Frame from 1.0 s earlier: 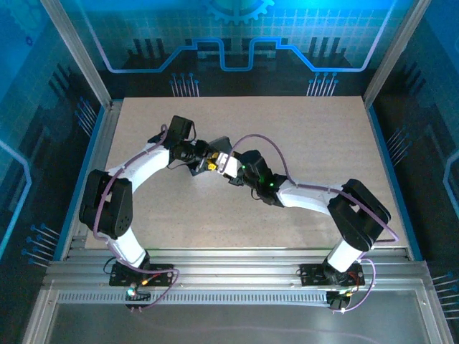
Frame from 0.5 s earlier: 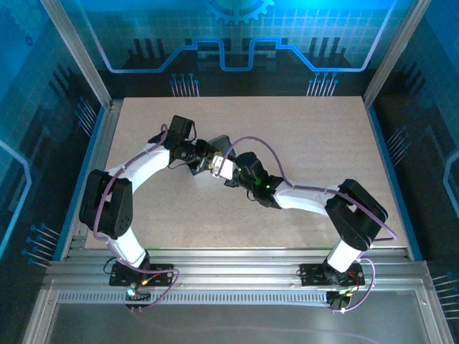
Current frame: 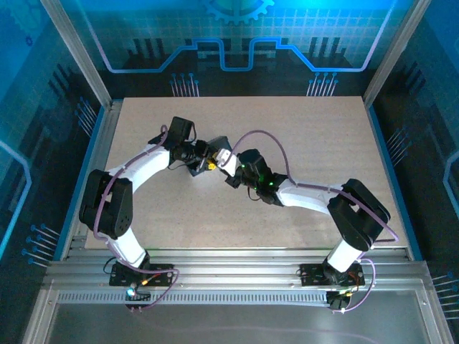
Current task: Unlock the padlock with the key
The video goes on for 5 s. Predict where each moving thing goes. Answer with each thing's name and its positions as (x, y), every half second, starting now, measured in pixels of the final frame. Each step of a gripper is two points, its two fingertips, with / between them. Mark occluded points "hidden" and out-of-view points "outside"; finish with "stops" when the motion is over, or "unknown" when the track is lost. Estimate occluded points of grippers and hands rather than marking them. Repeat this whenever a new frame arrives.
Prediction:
blue patterned tin box: (207, 156) (205, 156) (204, 157) (204, 157) (204, 158) (205, 160) (205, 161) (203, 161) (201, 160) (198, 160) (204, 156)
small black padlock: (214, 163) (214, 163) (215, 166) (217, 167) (219, 169) (220, 173) (220, 174) (219, 174) (219, 173) (217, 173) (227, 169)
silver keys on a ring: hidden (221, 166) (223, 168) (226, 171) (229, 174) (229, 178) hidden hidden hidden hidden (237, 181)
robot's left gripper: (217, 163)/(220, 157) (216, 163)/(219, 157) (216, 166)/(219, 161) (217, 162)/(217, 162) (216, 170)/(218, 166) (210, 170)/(216, 160) (183, 162)/(193, 153) (182, 162)/(194, 154) (177, 156)/(188, 148) (176, 148)/(188, 142) (181, 155)/(190, 150)
robot's right gripper: (222, 164)/(222, 164) (221, 162)/(221, 162) (222, 162)/(227, 164) (220, 163)/(226, 165) (235, 168)/(242, 170) (234, 171)/(242, 169) (225, 175)/(232, 167) (219, 176)/(224, 169) (222, 180)/(225, 175) (220, 179)/(221, 178) (228, 173)/(229, 173)

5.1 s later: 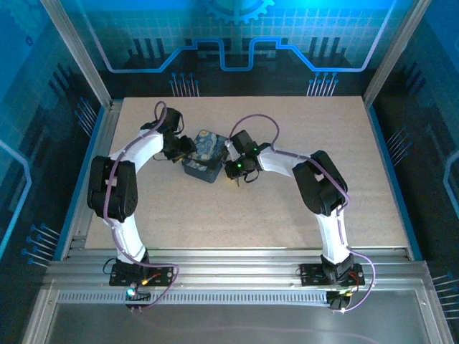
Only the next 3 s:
small black padlock: (229, 168) (232, 163) (237, 158) (253, 155) (283, 161) stops
silver keys on a ring: (237, 181) (229, 172) (233, 165) (247, 162) (280, 172) stops
robot's left gripper: (184, 157)/(193, 153) (189, 159)/(198, 155) (190, 158)/(199, 155) (190, 159)/(200, 156) (172, 158)/(194, 149) (153, 173)/(177, 173) (149, 161)/(172, 160)
robot's right gripper: (229, 173)/(230, 172) (231, 163)/(232, 163) (234, 154)/(236, 154) (253, 157)/(254, 158) (280, 157)/(302, 163) (303, 166)/(327, 167) (298, 162)/(322, 160)

